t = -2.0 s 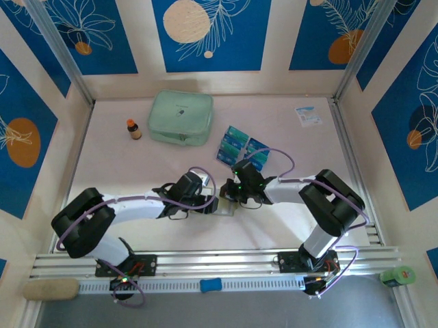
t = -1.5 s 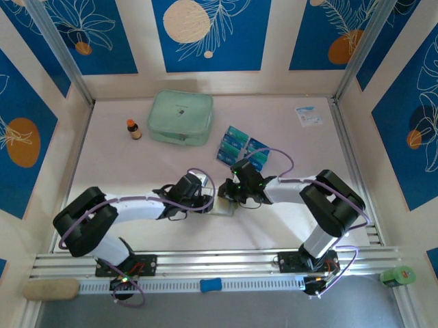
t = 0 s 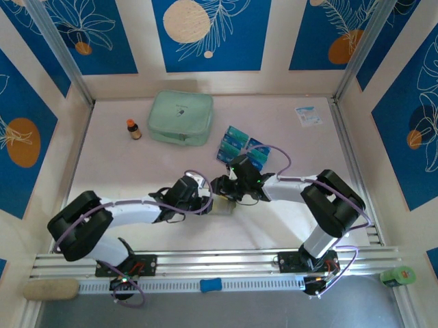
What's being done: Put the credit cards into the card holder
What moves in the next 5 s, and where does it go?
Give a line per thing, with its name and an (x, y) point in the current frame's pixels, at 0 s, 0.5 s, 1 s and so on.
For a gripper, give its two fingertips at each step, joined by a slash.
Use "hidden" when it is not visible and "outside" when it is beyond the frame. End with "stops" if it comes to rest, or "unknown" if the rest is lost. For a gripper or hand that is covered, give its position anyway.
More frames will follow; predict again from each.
robot's left gripper: (198, 199)/(210, 203) (190, 193)/(206, 197) (184, 196)/(200, 200) (182, 200)/(199, 206) (179, 200)/(196, 204) (178, 199)/(196, 204) (179, 194)/(198, 198) (175, 197)/(194, 202) stops
robot's right gripper: (211, 190)/(219, 193) (202, 187)/(214, 192) (197, 185)/(208, 191) (195, 183)/(205, 190) (200, 187)/(206, 190) (206, 193)/(207, 194) (204, 193)/(205, 193) (211, 180)/(214, 181) (230, 159)/(239, 159) (244, 169)/(253, 166) (245, 167)/(253, 164)

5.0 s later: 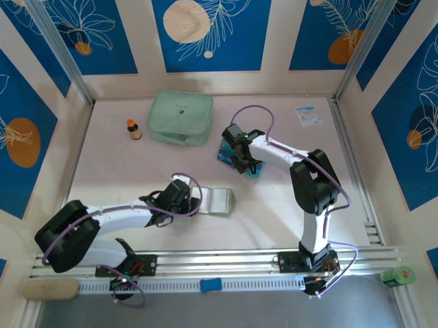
green credit card: (250, 171) (249, 169) hidden hidden (215, 198) (214, 197) stops
clear stand with blue and green cards: (243, 152) (243, 153) (249, 150) stops
robot's left gripper: (176, 198)/(194, 202) (176, 198)/(194, 202) (176, 197)/(194, 201) (172, 197)/(191, 201) (170, 198)/(190, 202) (170, 198)/(189, 202) (170, 197)/(189, 201) (179, 184)/(198, 190) (177, 187)/(196, 193) (173, 192)/(192, 197) (173, 191)/(192, 197)
robot's right gripper: (245, 168)/(253, 164) (247, 168)/(250, 166) (243, 160)/(243, 160) (226, 177)/(226, 177) (217, 193)/(218, 193) (218, 192)/(218, 192) (217, 193)/(218, 193) (218, 193)/(218, 193) (218, 192)/(219, 192) (219, 191)/(219, 191) (214, 192)/(215, 192)

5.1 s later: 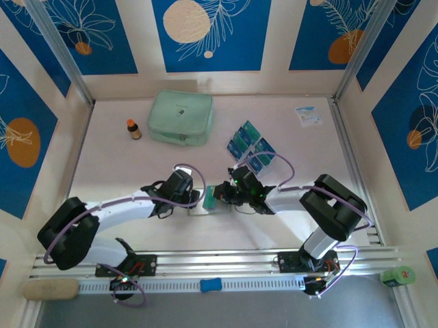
robot's left gripper: (173, 189)/(193, 195) (175, 194)/(194, 197) (172, 199)/(192, 202) stops

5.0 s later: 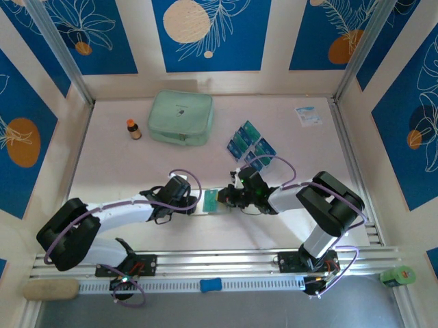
green credit card: (210, 201) (210, 201) (208, 201) (207, 201) (206, 201) (203, 201) stops
robot's right gripper: (217, 197)/(218, 197) (217, 197)/(217, 197) (213, 198)/(213, 198) (214, 193)/(216, 193) (210, 200)/(210, 200) (204, 201)/(204, 201) (207, 194)/(207, 194) (208, 198)/(208, 198) (203, 200)/(203, 200) (204, 197)/(205, 197) (207, 201)/(207, 201)

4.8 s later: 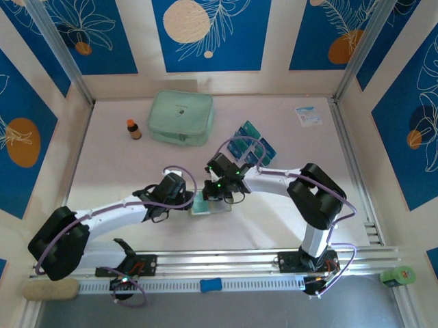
robot's left gripper: (168, 195)/(188, 197) (168, 195)/(187, 197) (170, 196)/(189, 198) (170, 196)/(190, 198) (171, 196)/(190, 197) (177, 187)/(197, 188) (183, 184)/(201, 185) (192, 185)/(210, 185) (194, 189)/(212, 190) (191, 196)/(208, 196) (189, 196)/(207, 197)
robot's right gripper: (206, 198)/(206, 198) (205, 203)/(205, 203) (203, 201)/(204, 201) (222, 188)/(233, 188) (233, 194)/(234, 194) (237, 195)/(237, 195) (236, 194)/(236, 194) (235, 194)/(235, 194) (235, 196)/(236, 196) (234, 195)/(238, 195) (229, 189)/(229, 189)

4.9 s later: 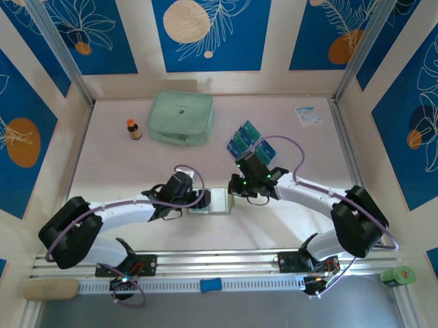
robot's left gripper: (190, 196)/(207, 197) (187, 195)/(205, 196) (187, 195)/(205, 196) (183, 193)/(202, 193) (174, 199)/(193, 198) (171, 201)/(190, 200) (171, 201)/(190, 200) (171, 201)/(191, 200) (175, 196)/(195, 195) stops
robot's right gripper: (232, 189)/(232, 189) (222, 192)/(223, 192) (222, 193)/(223, 193) (220, 195)/(221, 195) (213, 196)/(213, 196) (209, 197)/(209, 197) (208, 198)/(208, 198) (206, 198)/(207, 198) (206, 199)/(206, 199) (205, 198)/(206, 198) (215, 190)/(215, 190)

